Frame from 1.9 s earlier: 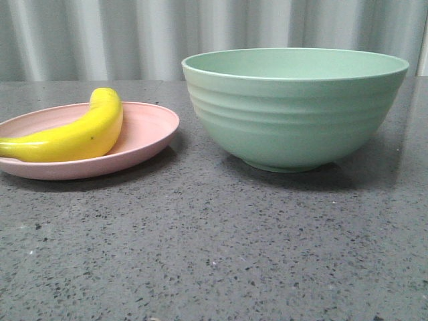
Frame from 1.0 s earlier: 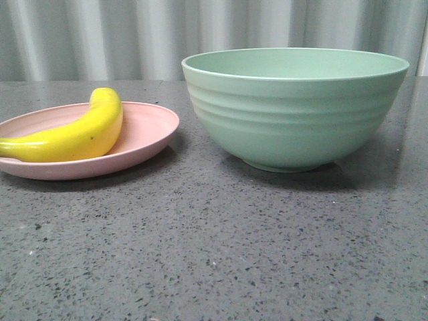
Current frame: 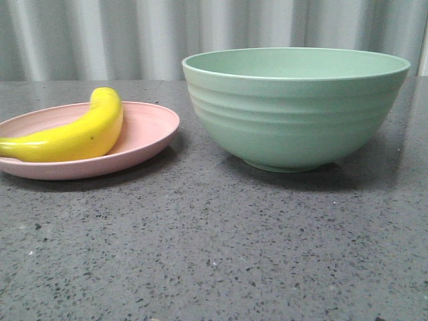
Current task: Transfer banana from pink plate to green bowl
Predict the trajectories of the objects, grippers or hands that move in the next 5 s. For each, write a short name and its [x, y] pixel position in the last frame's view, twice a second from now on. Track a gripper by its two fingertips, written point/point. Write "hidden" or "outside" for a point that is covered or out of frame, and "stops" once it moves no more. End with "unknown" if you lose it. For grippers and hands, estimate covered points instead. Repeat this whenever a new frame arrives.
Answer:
yellow banana: [76, 133] [76, 133] [76, 133] [76, 133] [76, 133] [76, 133] [76, 133] [76, 133] [76, 132] [83, 105] [126, 14]
left gripper: outside outside outside outside outside outside outside [93, 117]/[71, 110] [102, 140]/[75, 119] [109, 111]/[83, 91] [162, 15]/[130, 0]

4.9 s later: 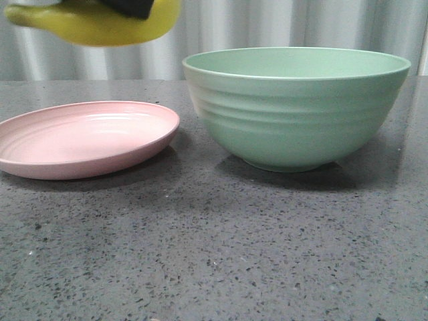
yellow banana: [112, 15] [184, 12] [200, 12] [203, 15] [236, 8] [282, 47] [285, 84] [276, 88] [276, 91] stops
left gripper: [145, 17]/[114, 0] [232, 8]/[196, 0] [252, 6]/[214, 0] [255, 7]/[216, 0] outside outside outside outside outside outside outside
right gripper: outside outside outside [257, 4]/[290, 16] outside [295, 21]/[336, 24] [293, 13]/[337, 22] outside outside outside outside

